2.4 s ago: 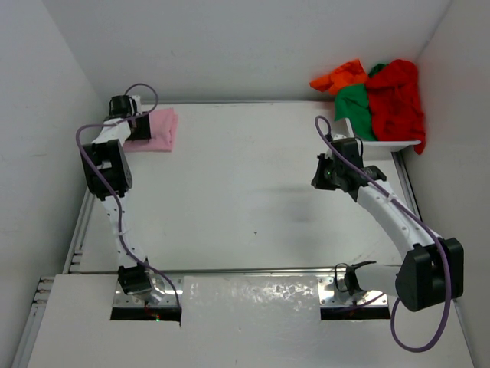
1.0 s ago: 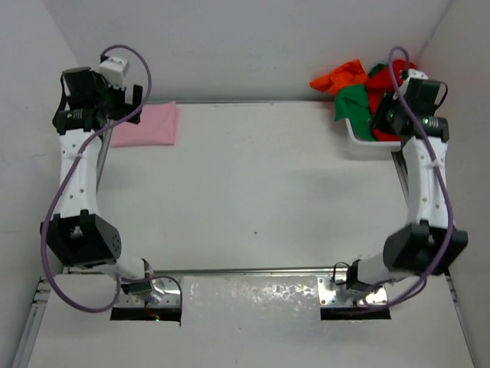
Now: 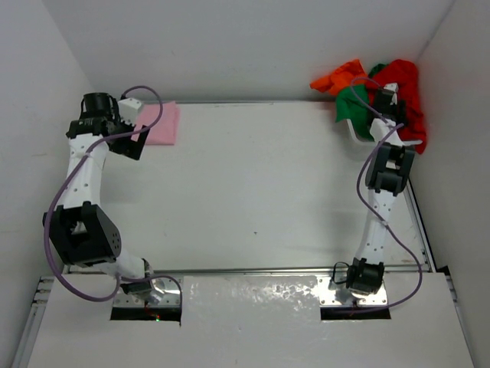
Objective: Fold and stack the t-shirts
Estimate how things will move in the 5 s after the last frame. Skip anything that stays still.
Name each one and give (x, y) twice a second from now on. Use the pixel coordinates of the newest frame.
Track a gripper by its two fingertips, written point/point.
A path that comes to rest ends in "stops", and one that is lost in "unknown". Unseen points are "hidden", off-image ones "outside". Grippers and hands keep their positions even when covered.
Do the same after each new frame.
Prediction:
red t-shirt: (396, 103) (396, 104) (395, 106) (394, 107) (394, 107) (389, 102) (357, 85) (250, 107) (244, 155) (244, 161) (240, 164)
robot's left gripper: (113, 143)/(142, 154) (111, 145)/(140, 156) (117, 64)/(148, 69) (124, 56)/(147, 52) (118, 72)/(131, 55) (120, 70)/(131, 53) (123, 71)/(131, 53) (115, 75)/(130, 61) (80, 92)/(113, 86) (40, 88)/(83, 101) (70, 127)/(106, 135)
robot's right gripper: (392, 125)/(407, 124) (402, 120)/(402, 120) (410, 97)/(411, 97) (405, 116)/(405, 116) (401, 115)/(401, 115) (396, 98)/(397, 99) (390, 29)/(391, 29) (262, 31)/(262, 31) (283, 135)/(303, 137) (246, 174)/(257, 158) (251, 184)/(252, 184)

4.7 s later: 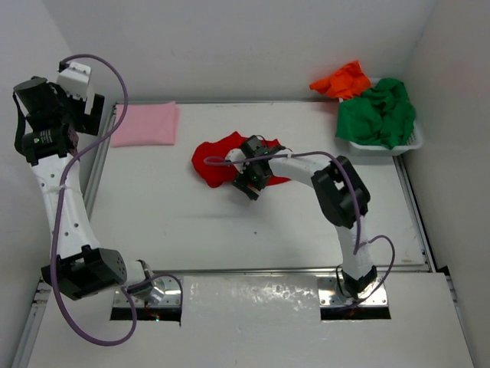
red t-shirt: (244, 161) (235, 168) (232, 182) (235, 189) (237, 190) (237, 190) (249, 186) (269, 178) (269, 177) (260, 167) (252, 165)
robot's left gripper: (52, 105)/(93, 116) (74, 133)/(110, 139) (89, 127)/(119, 134) (142, 133)/(164, 145) (112, 159)/(137, 163) (114, 163)/(139, 167) (142, 141)/(163, 151) (229, 176)/(238, 200) (218, 175)/(225, 192) (193, 148)/(195, 150) (186, 161)/(186, 164)
robot's right gripper: (251, 196)/(261, 180) (236, 187)/(236, 187) (257, 128)/(258, 128) (312, 160)/(331, 160) (189, 208)/(199, 190) (205, 204)/(205, 203) (287, 130)/(287, 130) (334, 154)/(335, 154) (332, 148)/(332, 148) (341, 144)/(341, 144) (363, 117)/(364, 117)

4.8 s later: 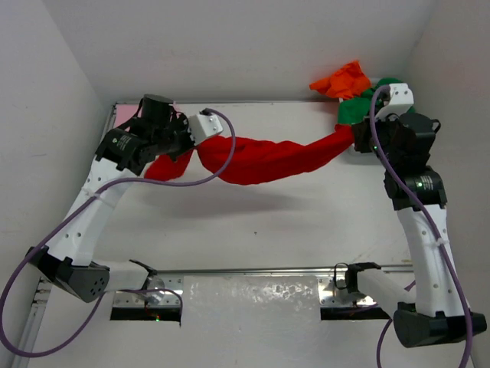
red t-shirt: (251, 159) (253, 176) (255, 193) (255, 195) (254, 193) (252, 190) (251, 194) (250, 196) (250, 196) (259, 157) (261, 165)
robot's left gripper: (190, 141)/(191, 143) (193, 157)/(194, 164) (167, 137)/(179, 148) (184, 204)/(193, 224) (181, 188)/(182, 190) (166, 157)/(168, 158) (160, 197)/(163, 203) (165, 191)/(173, 206) (171, 228)/(172, 230) (140, 124)/(142, 125) (123, 96)/(125, 97)
robot's right gripper: (355, 125)/(356, 125) (341, 128)/(341, 128) (327, 143)/(327, 143) (328, 150)/(328, 150) (331, 152)/(331, 152) (339, 140)/(339, 140) (341, 142)/(341, 142) (338, 151)/(338, 151) (337, 153)/(337, 153) (359, 85)/(359, 85) (380, 71)/(380, 70)

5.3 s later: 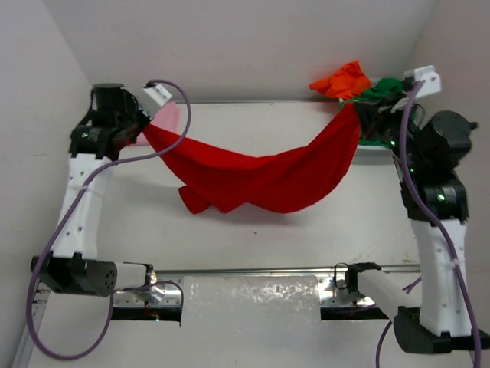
red t-shirt: (262, 170) (256, 186) (251, 196) (250, 195) (250, 195) (250, 195) (250, 195) (250, 195) (253, 195) (233, 124) (217, 102)
robot's left gripper: (135, 121)/(136, 122) (163, 131)/(172, 135) (224, 212)/(224, 219) (220, 238)/(220, 245) (217, 231)/(217, 238) (221, 229)/(221, 236) (216, 224)/(216, 232) (217, 224)/(217, 231) (204, 206)/(205, 208) (155, 35)/(157, 36) (151, 39)/(153, 40)
robot's right gripper: (357, 101)/(358, 101) (318, 136)/(319, 136) (319, 136)/(319, 136) (321, 147)/(321, 147) (322, 148)/(322, 148) (323, 149)/(323, 149) (323, 149)/(323, 149) (323, 150)/(323, 150) (323, 150)/(323, 150) (330, 51)/(331, 51) (366, 37)/(366, 37)

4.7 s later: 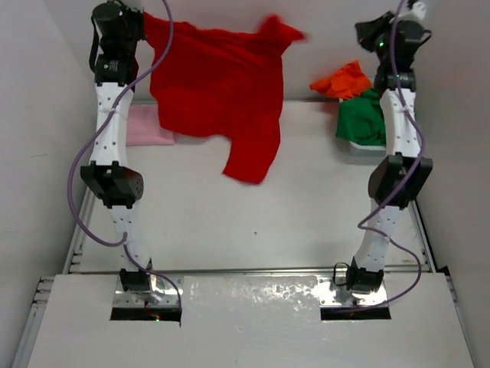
red t-shirt: (223, 90) (214, 108) (229, 165) (233, 194) (234, 193) (234, 193) (234, 193) (243, 188) (256, 192) stops
robot's left gripper: (137, 11)/(139, 11) (168, 88)/(170, 89) (207, 248)/(206, 250) (181, 254)/(180, 255) (178, 241)/(178, 243) (178, 241)/(178, 243) (176, 231)/(176, 232) (179, 211)/(180, 212) (184, 209)/(184, 210) (188, 206)/(188, 208) (190, 205)/(190, 206)
robot's right gripper: (358, 23)/(358, 23) (333, 96)/(333, 96) (280, 135)/(284, 135) (212, 159)/(227, 149) (211, 160)/(227, 152) (210, 164)/(215, 162) (219, 168)/(219, 167) (291, 170)/(291, 170) (317, 233)/(342, 243) (306, 238)/(331, 240) (305, 230)/(317, 229)

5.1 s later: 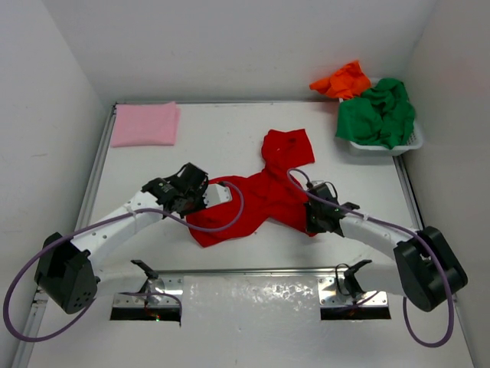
red t-shirt: (259, 192) (261, 147) (264, 63) (255, 127) (244, 171) (240, 176) (249, 130) (269, 103) (272, 139) (261, 173) (256, 186)
robot's left gripper: (189, 204)/(190, 206) (178, 124)/(179, 125) outside (170, 129)/(171, 131) (152, 235)/(153, 237) (152, 228)/(153, 229) (189, 92)/(190, 93) outside (183, 146)/(184, 148) (163, 221)/(164, 223) (166, 213)/(167, 215)
robot's right gripper: (309, 228)/(309, 228) (301, 127)/(302, 127) (355, 20)/(355, 20) (315, 169)/(316, 169) (305, 243)/(305, 243) (310, 248)/(310, 248) (316, 96)/(316, 96) outside (330, 189)/(330, 189) (320, 240)/(320, 240) (322, 217)/(322, 217)

